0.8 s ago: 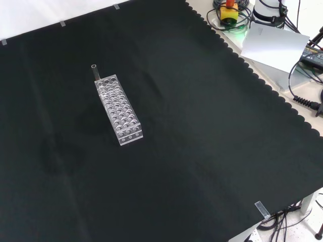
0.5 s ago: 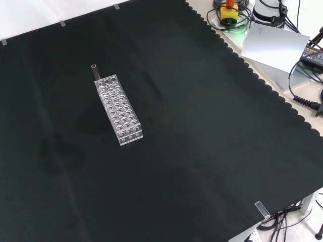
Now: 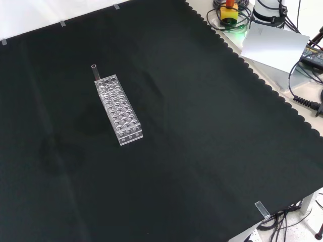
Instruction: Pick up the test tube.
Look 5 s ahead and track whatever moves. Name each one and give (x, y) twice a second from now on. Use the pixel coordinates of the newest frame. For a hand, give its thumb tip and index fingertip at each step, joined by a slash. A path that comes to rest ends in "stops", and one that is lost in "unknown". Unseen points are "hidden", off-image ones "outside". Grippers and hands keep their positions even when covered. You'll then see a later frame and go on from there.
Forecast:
white five-fingered robot hand: outside outside (147, 9)/(111, 0) (127, 34)/(89, 27) (114, 50)/(79, 46) (112, 59)/(78, 58) (110, 67)/(79, 67) (110, 71)/(81, 70) (110, 74)/(84, 73) (107, 75)/(90, 73) (104, 73)/(93, 72)

